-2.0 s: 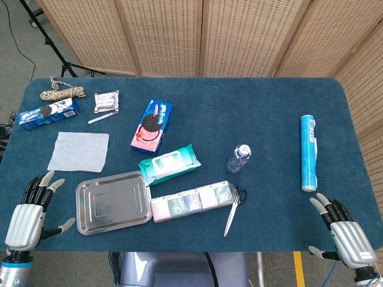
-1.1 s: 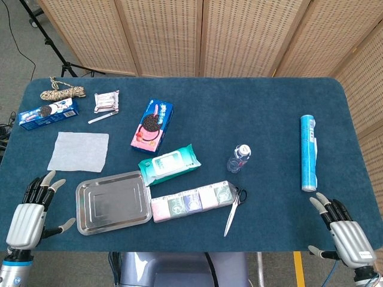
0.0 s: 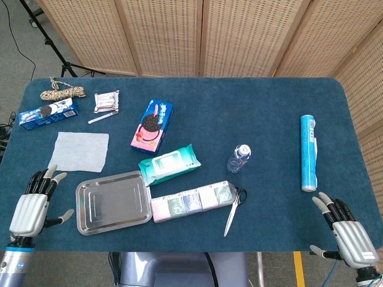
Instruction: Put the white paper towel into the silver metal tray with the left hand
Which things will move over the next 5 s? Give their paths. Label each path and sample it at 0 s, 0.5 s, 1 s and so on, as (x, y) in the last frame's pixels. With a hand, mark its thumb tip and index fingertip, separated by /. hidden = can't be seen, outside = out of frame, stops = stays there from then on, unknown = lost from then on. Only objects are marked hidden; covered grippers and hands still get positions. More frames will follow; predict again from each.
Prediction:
white paper towel: (79, 152) (79, 152) (79, 152) (79, 152) (79, 152) (79, 152) (79, 152) (79, 152) (79, 155) (81, 153) (94, 155)
left robot hand: (73, 210)/(66, 173) (60, 194)/(59, 163) (58, 191)/(57, 164) (61, 185)/(61, 161) (69, 179)/(70, 158) (71, 178)/(74, 158) (73, 175)/(75, 160) (71, 173)/(73, 161) (72, 170)/(74, 164) (72, 165)/(74, 161) (79, 157)/(80, 153)

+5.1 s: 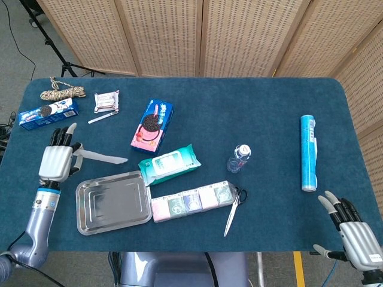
white paper towel: (98, 156) (110, 171) (113, 180) (116, 185) (118, 191) (117, 197) (115, 203) stops
left robot hand: (80, 155)/(81, 151) (95, 166)/(96, 163) (97, 180)/(98, 176) (101, 191)/(103, 188) (109, 202)/(111, 199) (112, 210)/(114, 206) (114, 221)/(115, 207) (123, 218)/(118, 202) (123, 210)/(118, 198) (121, 221)/(118, 208) (120, 229)/(118, 215)
right robot hand: (314, 245)/(318, 197) (319, 248)/(325, 199) (321, 250)/(327, 200) (322, 250)/(329, 200) (324, 249)/(331, 200) (324, 249)/(332, 199) stops

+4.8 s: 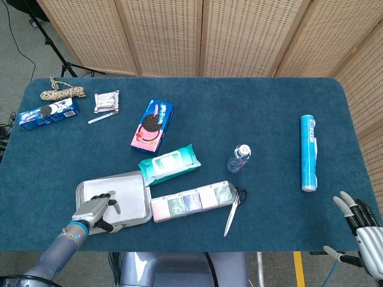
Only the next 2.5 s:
left robot hand: (121, 227)/(119, 213) (118, 232)/(116, 218) (119, 235)/(117, 221) (121, 236)/(119, 221) (125, 224)/(124, 209) (110, 206)/(107, 184)

